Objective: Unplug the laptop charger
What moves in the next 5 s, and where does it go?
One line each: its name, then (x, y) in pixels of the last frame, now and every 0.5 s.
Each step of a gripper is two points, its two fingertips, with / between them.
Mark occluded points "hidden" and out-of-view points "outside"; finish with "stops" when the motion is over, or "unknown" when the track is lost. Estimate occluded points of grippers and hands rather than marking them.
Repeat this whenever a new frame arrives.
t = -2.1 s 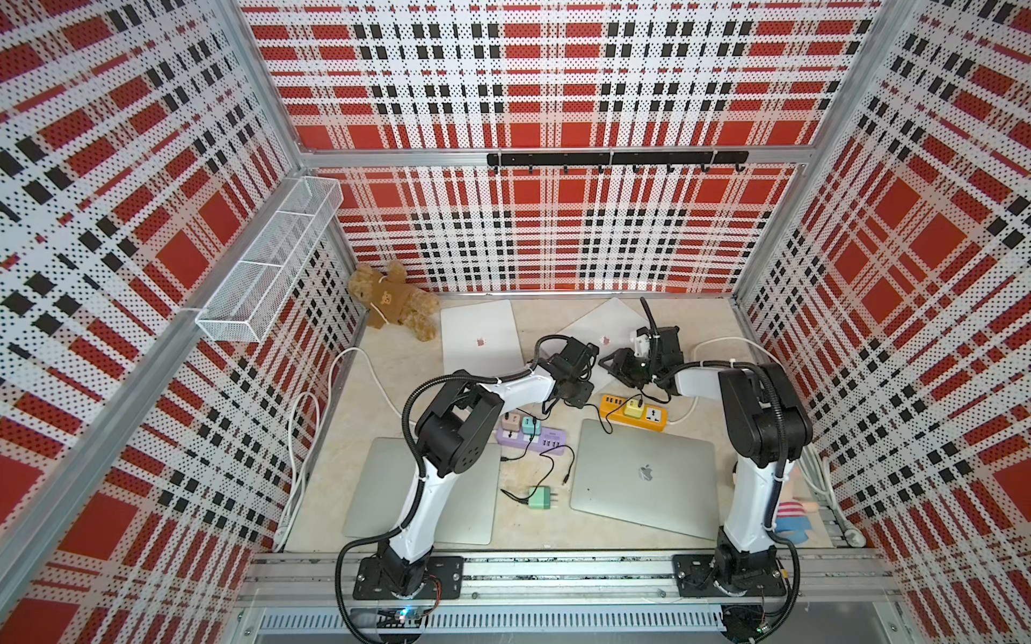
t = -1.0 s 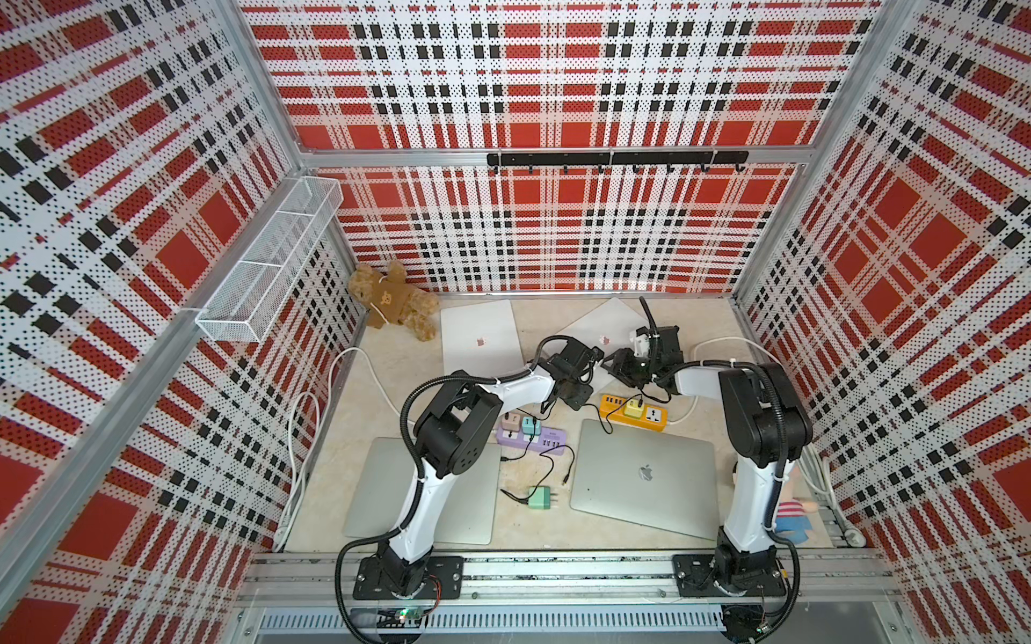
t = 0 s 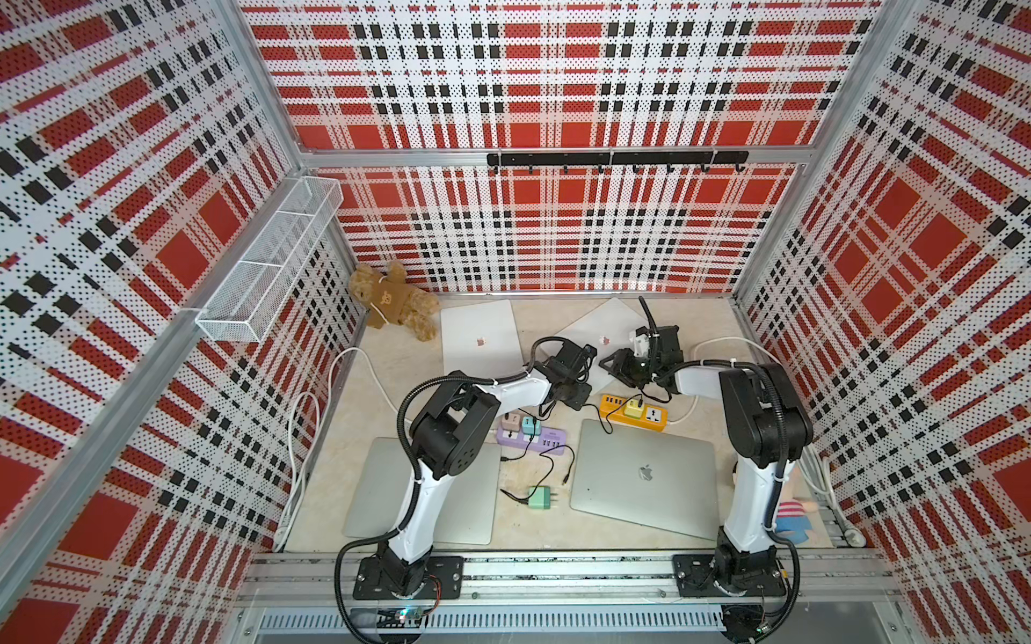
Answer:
robot's left gripper: (578, 393)/(580, 395) (571, 400)/(573, 401) (573, 397)/(578, 400) (578, 384)/(587, 389) (586, 383)/(594, 386) (595, 390)/(599, 391) (601, 396)/(602, 396) (606, 395)/(606, 395) stops
robot's right gripper: (602, 363)/(611, 371) (602, 363)/(611, 371) (601, 364)/(612, 372) (600, 344)/(616, 353) (632, 353)/(656, 362) (659, 397)/(686, 408) (654, 414)/(681, 425) (652, 416)/(680, 426) (649, 415)/(677, 425) (636, 415)/(664, 423) (630, 409)/(659, 418)

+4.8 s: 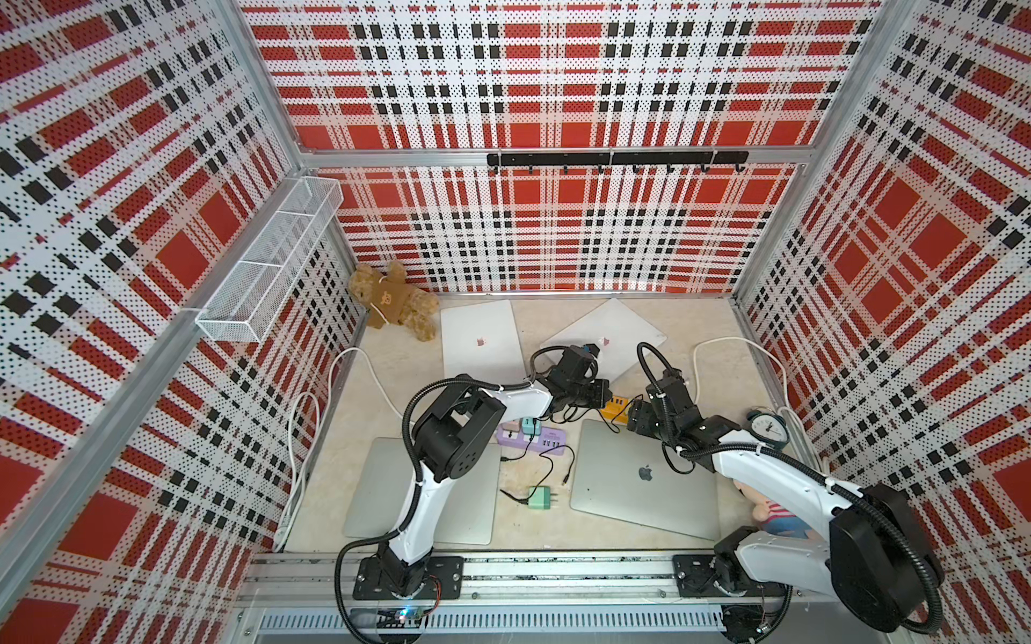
robot's right gripper: (630, 411)/(660, 419) (627, 405)/(654, 412) (623, 402)/(647, 408) stops

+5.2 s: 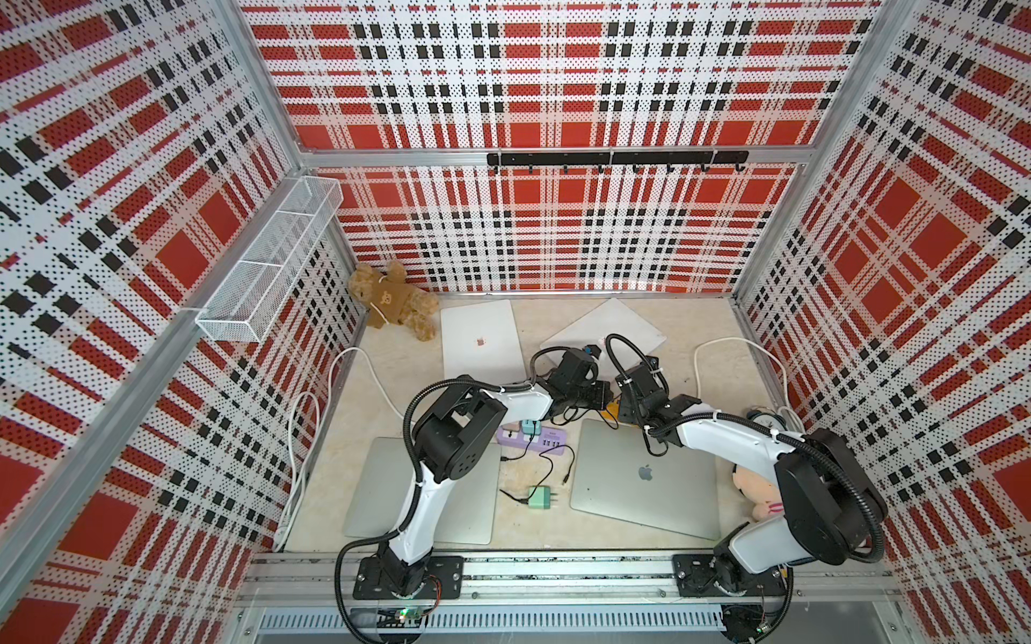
black charger cable: (606, 412) (606, 412) (606, 412) (606, 412) (606, 412) (606, 411) (604, 408) (600, 403) (599, 396) (600, 390) (608, 391)
robot's left gripper: (611, 398)/(612, 398) (612, 398)/(612, 398) (611, 398)/(612, 398) (612, 398)/(612, 398) (612, 399)/(613, 399) (613, 399)/(613, 399) (614, 398)/(615, 398) (610, 395)/(611, 395) (578, 371)/(580, 370) (558, 371)/(561, 371) (552, 370)/(555, 370)
robot's right gripper: (626, 403)/(643, 406) (626, 402)/(643, 406) (627, 402)/(644, 405) (628, 402)/(645, 406) (629, 402)/(646, 406) (630, 401)/(647, 405) (633, 399)/(651, 402) (633, 390)/(650, 393) (630, 375)/(648, 378) (627, 363)/(644, 366) (650, 386)/(667, 390)

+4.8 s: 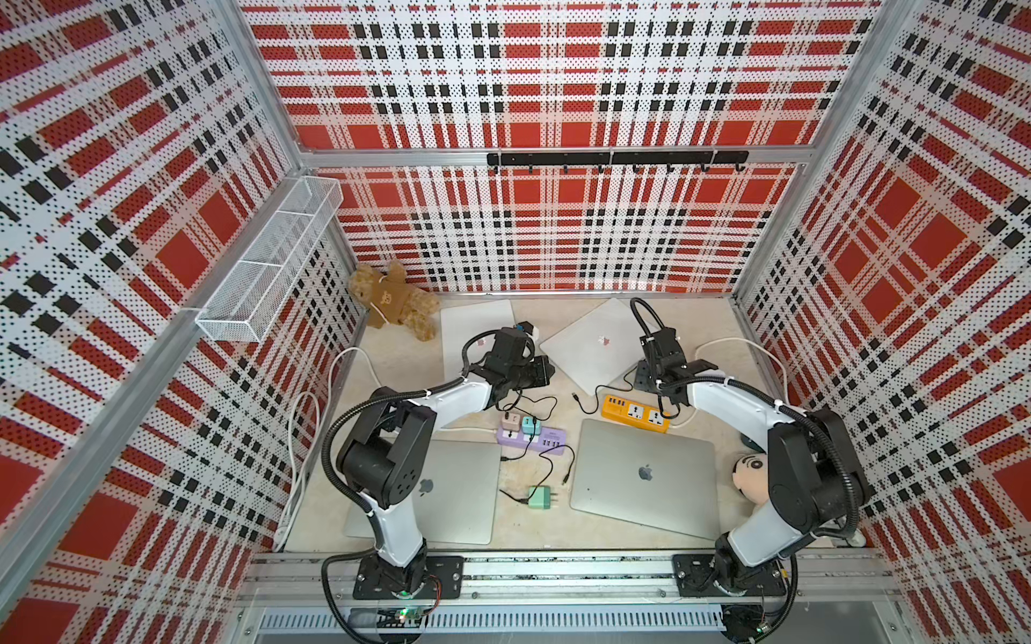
robot's left gripper: (552, 370)/(555, 370) (555, 372)/(557, 372) (556, 375)/(558, 375) (554, 378)/(556, 377) (549, 374)/(552, 374) (547, 374)/(550, 374) (545, 370)/(548, 369) (529, 357)/(533, 356) (497, 382)/(502, 380) (479, 418)/(484, 416) (477, 440)/(481, 438)
robot's right gripper: (642, 375)/(659, 379) (656, 389)/(673, 392) (654, 385)/(671, 388) (655, 384)/(671, 387) (654, 380)/(670, 384) (653, 380)/(670, 384) (649, 379)/(671, 385) (659, 367)/(685, 373) (637, 359)/(663, 360) (584, 383)/(606, 374) (539, 417)/(553, 395)

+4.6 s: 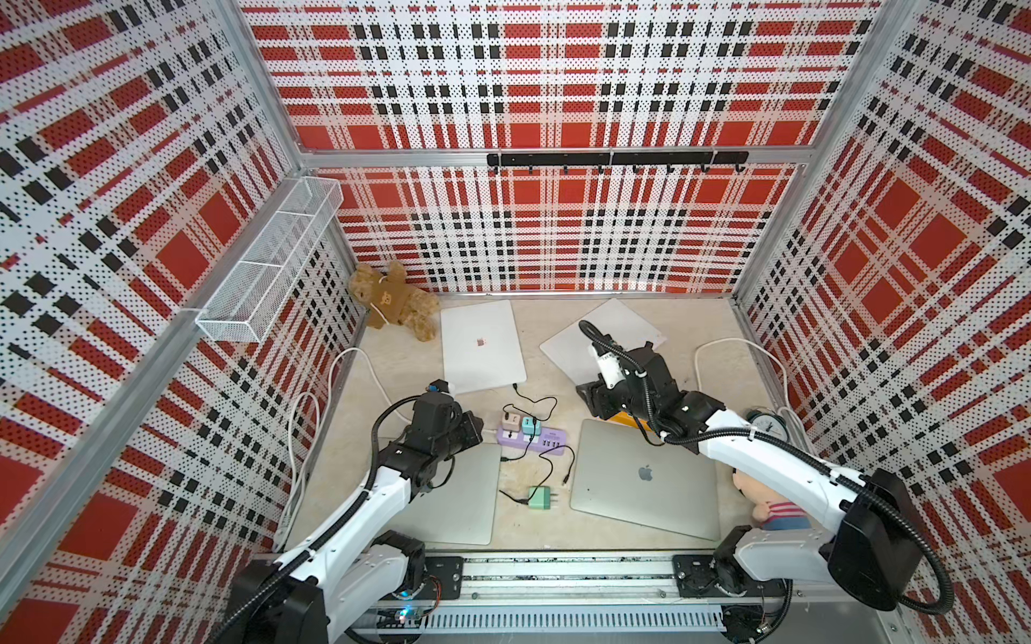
robot's left gripper: (478, 424)/(482, 422) (478, 445)/(481, 443) (478, 449)/(479, 448) (475, 458)/(476, 457) stops
robot's right gripper: (577, 389)/(599, 377) (535, 424)/(548, 401) (517, 449)/(520, 429) (509, 458)/(511, 445) (505, 463)/(507, 452) stops

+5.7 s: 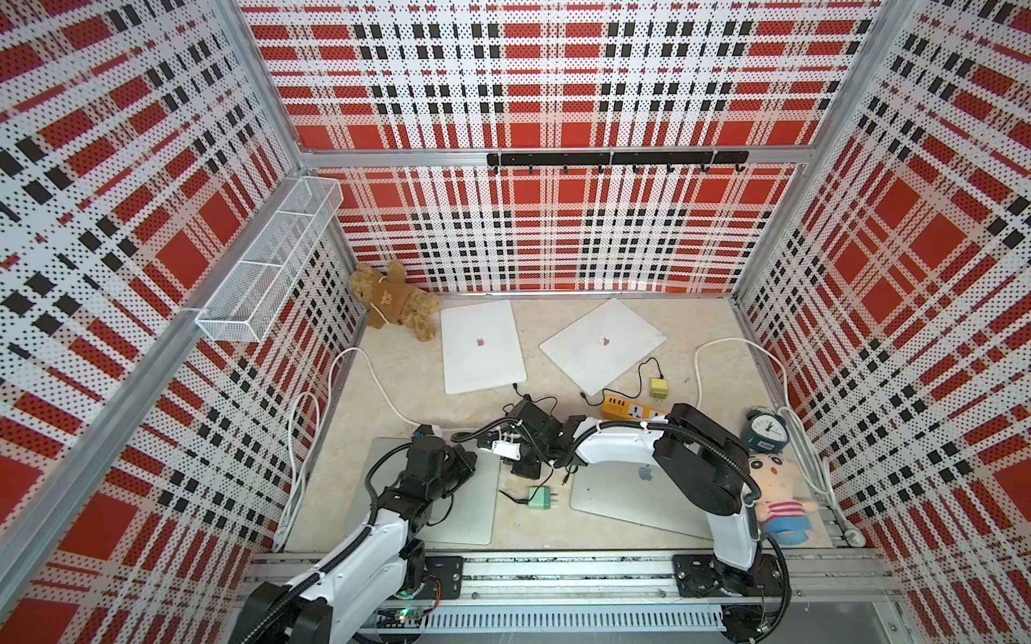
robot's left gripper: (474, 457)/(475, 456) (475, 457)/(476, 457) (478, 459)/(480, 456) (482, 445)/(488, 441) (497, 440)/(509, 435) (505, 443)/(526, 435) (515, 427)/(539, 422) (522, 420)/(548, 420) stops
robot's right gripper: (505, 463)/(506, 459) (509, 463)/(510, 459) (506, 462)/(508, 448) (514, 448)/(519, 432) (544, 425)/(553, 409) (561, 431)/(573, 417) (572, 427)/(585, 415) stops

